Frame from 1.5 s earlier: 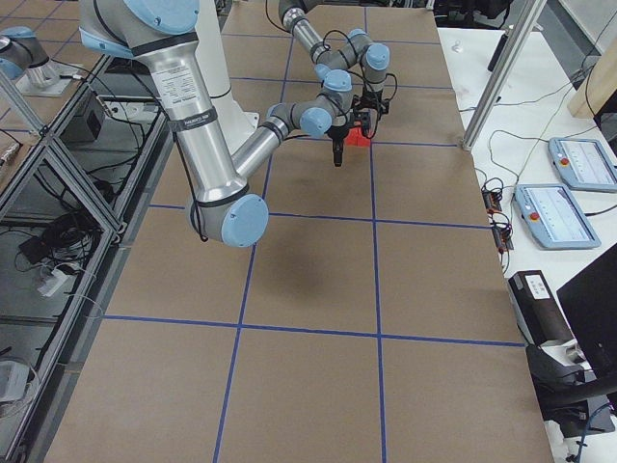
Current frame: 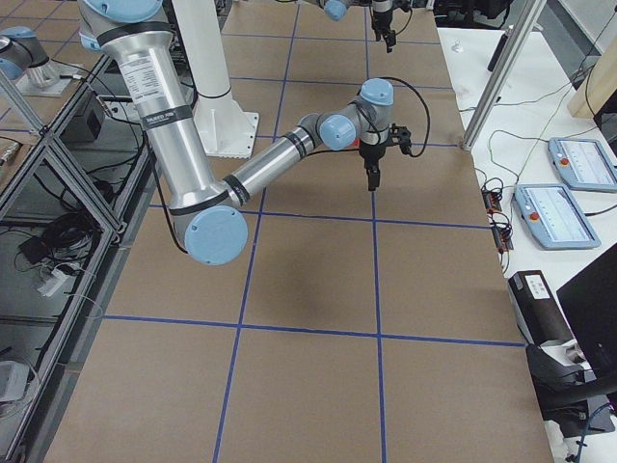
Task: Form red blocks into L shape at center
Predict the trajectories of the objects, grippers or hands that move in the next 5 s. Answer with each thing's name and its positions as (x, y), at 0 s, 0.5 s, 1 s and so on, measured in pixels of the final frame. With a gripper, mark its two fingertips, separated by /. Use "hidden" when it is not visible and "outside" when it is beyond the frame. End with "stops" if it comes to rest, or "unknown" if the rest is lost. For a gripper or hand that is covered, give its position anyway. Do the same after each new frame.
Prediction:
robot's left gripper: (377, 40)/(387, 51) (360, 6)/(359, 16) outside outside outside stops
robot's right gripper: (368, 170)/(372, 191) (373, 214)/(380, 240) (352, 254)/(358, 286) (342, 269)/(345, 303) (333, 278)/(335, 312) (332, 280)/(332, 313) (336, 273)/(335, 306) stops

